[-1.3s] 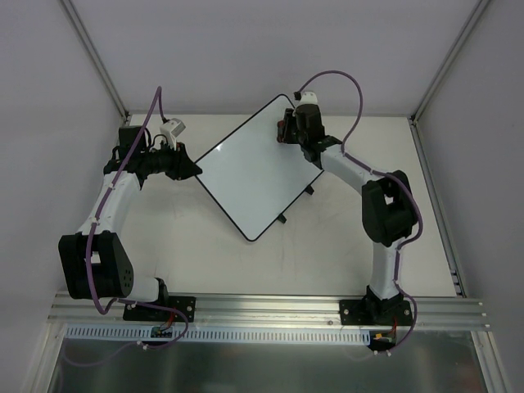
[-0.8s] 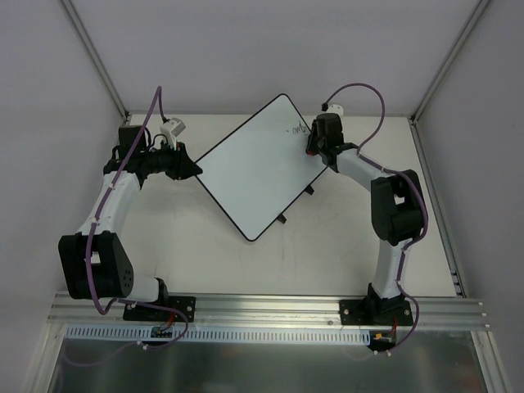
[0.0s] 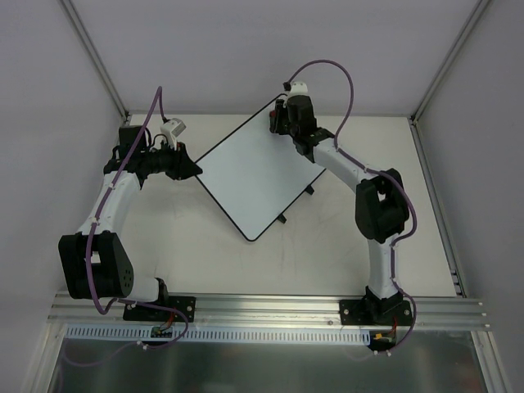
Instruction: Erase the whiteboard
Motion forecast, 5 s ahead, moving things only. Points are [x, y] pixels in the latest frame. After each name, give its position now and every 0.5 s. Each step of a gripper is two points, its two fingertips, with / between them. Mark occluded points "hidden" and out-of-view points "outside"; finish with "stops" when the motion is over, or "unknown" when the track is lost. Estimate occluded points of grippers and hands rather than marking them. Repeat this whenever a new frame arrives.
red eraser: [274, 120] [302, 136] [298, 126] [292, 122] [311, 143] [302, 130] [292, 117] [307, 132] [298, 118] [297, 118] [305, 131]
robot's right gripper: [274, 120]/[281, 120] [305, 134]/[311, 135] [282, 113]/[289, 112] [286, 116]/[292, 117] [311, 139]/[317, 140] [289, 116]/[295, 115] [292, 117]/[297, 114] [306, 133]/[311, 130] [296, 115]/[300, 111] [293, 119]/[297, 116] [307, 134]/[311, 132]

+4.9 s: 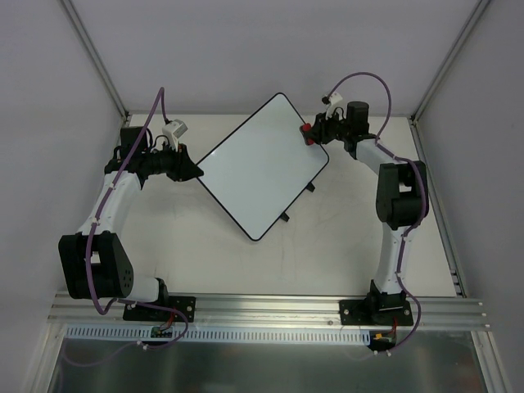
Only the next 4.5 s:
red eraser: [307, 134] [299, 124] [280, 118] [304, 141] [343, 159] [382, 180] [381, 190] [383, 195] stops
robot's left gripper: [200, 170]/[203, 171] [200, 170]/[203, 171] [200, 171]/[203, 172] [200, 170]/[203, 172] [201, 167]/[203, 168] [201, 161]/[203, 162] [198, 158]/[203, 160] [196, 156]/[204, 161] [187, 150]/[207, 159] [140, 111]/[173, 113]
robot's right gripper: [305, 134]/[309, 131] [298, 124]/[302, 122] [277, 118]/[281, 115] [302, 138]/[308, 137] [339, 155]/[345, 156] [383, 175]/[390, 178] [380, 187]/[386, 190] [378, 187]/[393, 195] [381, 181]/[405, 194] [421, 131]/[454, 146]

